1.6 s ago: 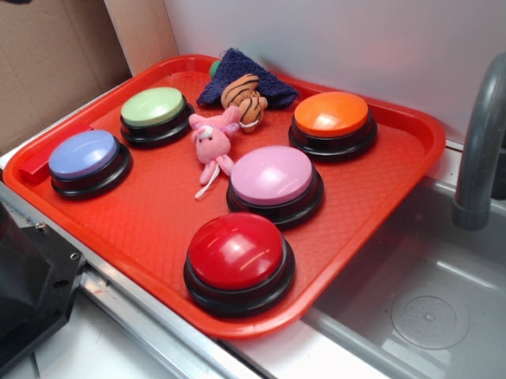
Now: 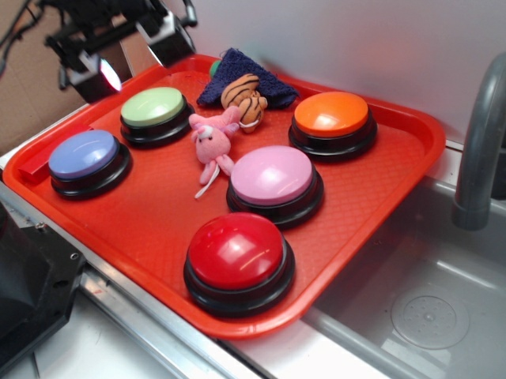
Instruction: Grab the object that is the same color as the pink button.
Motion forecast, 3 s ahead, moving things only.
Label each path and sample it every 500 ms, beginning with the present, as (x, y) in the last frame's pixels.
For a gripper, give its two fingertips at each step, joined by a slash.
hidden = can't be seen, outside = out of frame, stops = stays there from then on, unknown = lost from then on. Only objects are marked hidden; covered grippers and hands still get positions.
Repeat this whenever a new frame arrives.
pink plush bunny: (214, 142) (215, 143) (216, 143) (193, 135) (154, 119) (116, 104) (92, 95)
robot's right gripper: (122, 95)/(179, 66) (162, 133)/(209, 98) (187, 147)/(225, 116) (210, 140)/(226, 126) (194, 135)/(206, 124) (140, 82)/(152, 77) (85, 74)/(96, 71)

